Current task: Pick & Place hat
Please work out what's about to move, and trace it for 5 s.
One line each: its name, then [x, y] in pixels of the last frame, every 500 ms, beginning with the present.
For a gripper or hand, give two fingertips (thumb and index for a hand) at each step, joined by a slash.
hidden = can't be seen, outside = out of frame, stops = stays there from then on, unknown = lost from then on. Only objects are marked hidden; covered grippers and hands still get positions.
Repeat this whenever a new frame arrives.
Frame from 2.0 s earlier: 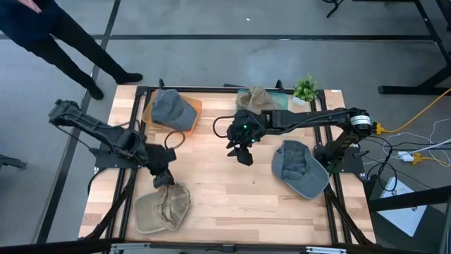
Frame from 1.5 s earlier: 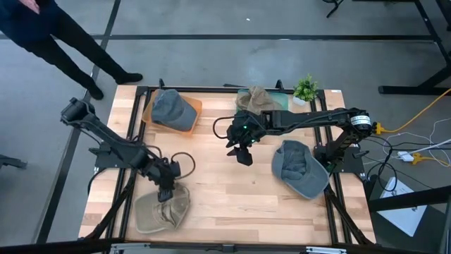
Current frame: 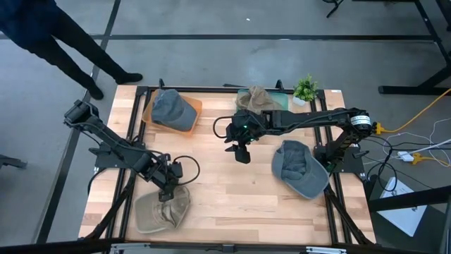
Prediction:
beige baseball cap: [162, 208] [162, 208] [163, 207] [187, 161] [186, 157] [189, 155] [192, 153] [197, 151] [205, 150] [212, 148] [219, 141]
robot's left gripper: [174, 178]/[175, 184] [175, 179]/[175, 184] [179, 176]/[179, 177] [184, 141]/[184, 141] [187, 134]/[187, 134] [191, 133]/[191, 133] [193, 132]/[193, 132] [193, 131]/[193, 131] [191, 135]/[191, 135] [188, 138]/[189, 141] [191, 137]/[194, 143]
robot's right gripper: [226, 150]/[225, 143] [226, 150]/[225, 142] [225, 150]/[225, 142] [219, 149]/[219, 143] [211, 143]/[210, 138] [207, 152]/[206, 143] [203, 145]/[202, 135] [203, 143]/[203, 140] [209, 145]/[209, 144] [217, 139]/[217, 138] [225, 134]/[225, 133]

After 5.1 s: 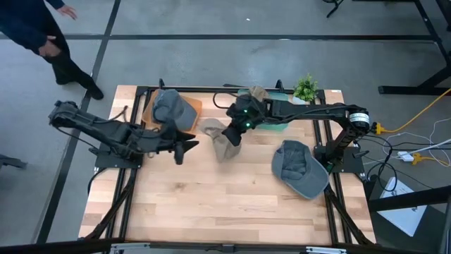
beige baseball cap: [221, 139] [214, 140] [215, 144] [214, 138] [216, 135] [215, 135] [211, 145] [197, 169] [199, 143] [205, 165] [208, 165]
human hand on the left: [56, 37]/[61, 51] [46, 28]/[52, 42] outside outside [10, 47]/[10, 56] [30, 46]/[32, 54] [41, 54]/[43, 63] [47, 57]/[49, 66] [55, 57]/[58, 63] [19, 38]/[24, 45] [35, 35]/[41, 47]
human hand on the right: [63, 16]/[75, 20] outside outside outside [41, 11]/[51, 15] [51, 14]/[59, 20] [66, 21]/[72, 26] [70, 25]/[75, 29] [61, 20]/[67, 25] [42, 16]/[48, 21] [39, 14]/[47, 18]
robot's left gripper: [195, 137]/[198, 142] [212, 136]/[215, 139] [215, 145]/[217, 147] [220, 131]/[223, 134] [223, 135]/[226, 138] [221, 134]/[223, 135] [219, 152]/[219, 152] [197, 155]/[197, 155] [196, 147]/[196, 147] [190, 159]/[190, 159] [194, 162]/[194, 162]
robot's right gripper: [223, 133]/[223, 132] [217, 133]/[217, 132] [220, 132]/[221, 131] [217, 126]/[217, 125] [216, 123]/[216, 122] [216, 123]/[216, 122] [215, 133]/[216, 131] [213, 139]/[213, 130] [211, 146]/[211, 135] [208, 155]/[210, 145] [204, 157]/[207, 146]

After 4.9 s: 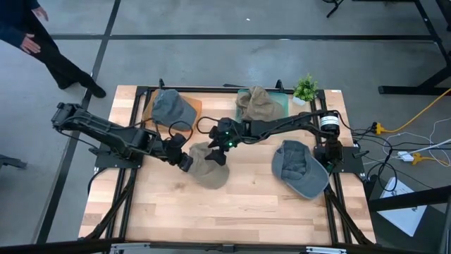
beige baseball cap: [208, 165] [211, 164] [210, 163] [217, 150] [235, 124] [251, 112] [266, 105] [272, 105] [270, 105] stops
human hand on the left: [34, 35]/[40, 48] [41, 33]/[46, 45] [51, 28]/[57, 35] [49, 32]/[53, 37] [27, 31]/[29, 36] [35, 28]/[37, 34] [48, 16]/[51, 23] [46, 33]/[51, 42] outside [51, 17]/[56, 23] outside
human hand on the right: [39, 16]/[47, 20] [39, 6]/[48, 8] [35, 4]/[42, 6] outside outside outside [49, 3]/[61, 7] outside outside outside outside
robot's left gripper: [192, 162]/[192, 162] [201, 155]/[201, 155] [201, 158]/[201, 158] [197, 161]/[199, 163] stops
robot's right gripper: [206, 158]/[209, 147] [204, 158]/[206, 147] [206, 157]/[206, 155] [213, 151]/[213, 150] [232, 126]/[232, 126] [258, 100]/[258, 100] [270, 96]/[270, 96] [274, 99]/[274, 99] [272, 100]/[272, 100] [272, 97]/[272, 97] [266, 101]/[266, 101]

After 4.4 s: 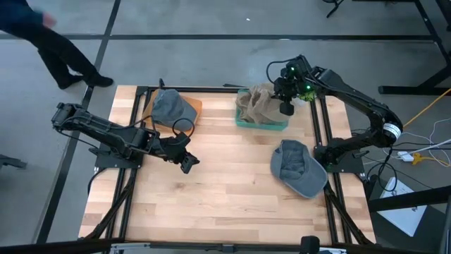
robot's right gripper: [272, 98]/[272, 98] [268, 100]/[268, 100] [265, 103]/[265, 103] [270, 107]/[270, 106] [270, 108]/[270, 106] [272, 102]/[274, 97] [267, 110]/[268, 107] [254, 107]/[254, 107] [254, 111]/[254, 111] [258, 116]/[258, 116] [260, 130]/[260, 130]

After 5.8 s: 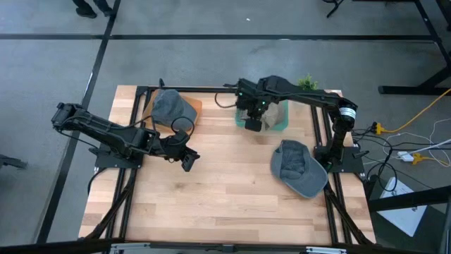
robot's right gripper: [251, 115]/[251, 115] [260, 116]/[262, 109] [265, 119]/[269, 112] [263, 116]/[267, 109] [260, 107]/[260, 106] [254, 97]/[255, 96] [249, 98]/[252, 96] [247, 95]/[253, 90] [245, 105]/[249, 97] [261, 147]/[264, 140] [281, 180]/[283, 173]

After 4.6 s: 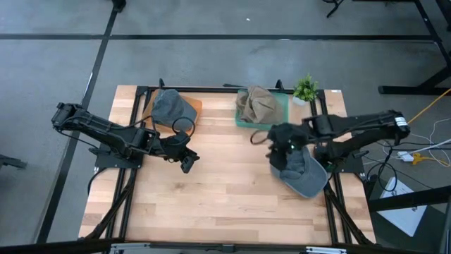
blue baseball cap: [299, 169] [299, 169] [299, 169] [299, 169] [298, 167] [294, 160] [278, 150] [256, 140] [233, 131] stops
robot's left gripper: [197, 155]/[199, 158] [197, 155]/[199, 158] [197, 158]/[199, 161] [197, 158]/[199, 161] [197, 158]/[199, 161] [197, 158]/[199, 161] [198, 159]/[200, 162] [209, 147]/[210, 152] [208, 132]/[211, 142] [212, 127]/[215, 141] [218, 125]/[220, 138]
robot's right gripper: [265, 155]/[268, 148] [284, 183]/[286, 175] [292, 189]/[295, 182] [290, 190]/[293, 183] [290, 189]/[294, 182] [289, 177]/[289, 176] [280, 165]/[280, 165] [254, 146]/[254, 146] [247, 133]/[247, 133] [246, 131]/[246, 131] [244, 130]/[244, 130]

